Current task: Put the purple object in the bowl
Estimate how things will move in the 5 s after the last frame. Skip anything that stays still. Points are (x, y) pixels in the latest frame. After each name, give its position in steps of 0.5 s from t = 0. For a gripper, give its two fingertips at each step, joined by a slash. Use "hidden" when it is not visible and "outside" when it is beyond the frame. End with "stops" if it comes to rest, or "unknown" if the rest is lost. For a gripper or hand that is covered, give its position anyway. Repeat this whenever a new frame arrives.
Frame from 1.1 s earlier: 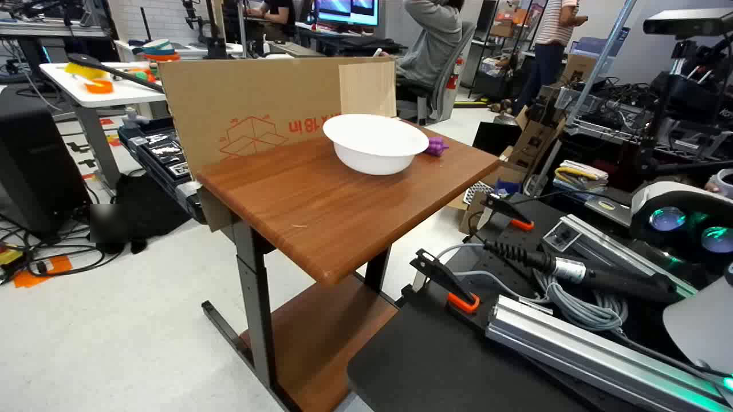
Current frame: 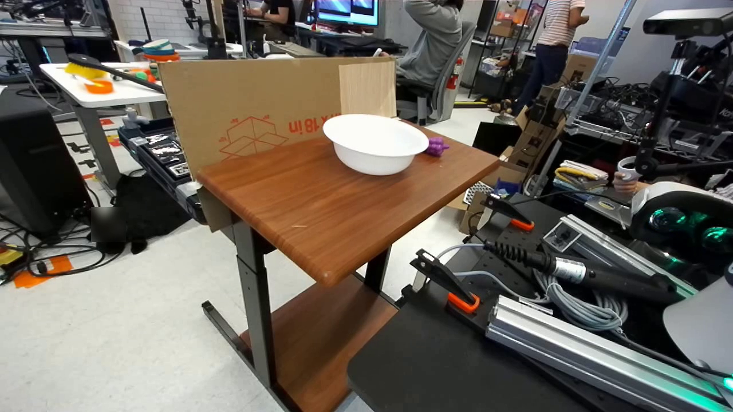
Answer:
purple toy grapes: (431, 145) (431, 145) (431, 145) (431, 145) (431, 145) (431, 145) (431, 145) (431, 145) (429, 139) (422, 113) (415, 88)
gripper: outside outside outside (481, 4)/outside (474, 69)/(463, 70) (457, 93)/(441, 96) (440, 112)/(421, 116) (444, 128)/(423, 133) (450, 139)/(428, 145) (445, 146)/(433, 150) (430, 114)/(417, 116)

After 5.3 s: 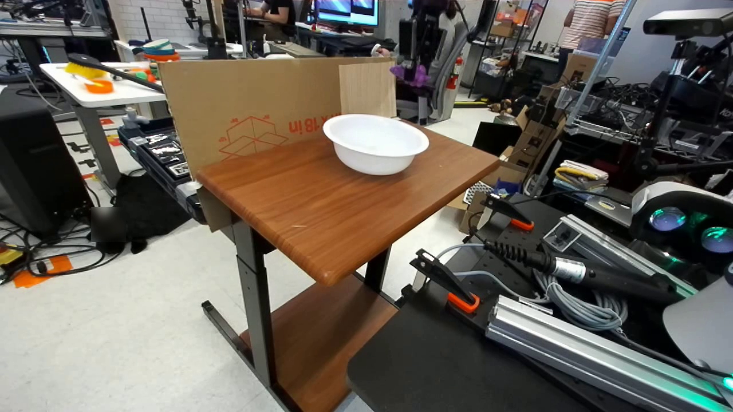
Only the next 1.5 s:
purple toy grapes: (411, 74) (400, 99) (389, 123) (379, 145)
gripper: (421, 80)/(410, 80) (405, 84)/(394, 83) (408, 117)/(394, 116) (401, 125)/(381, 125)

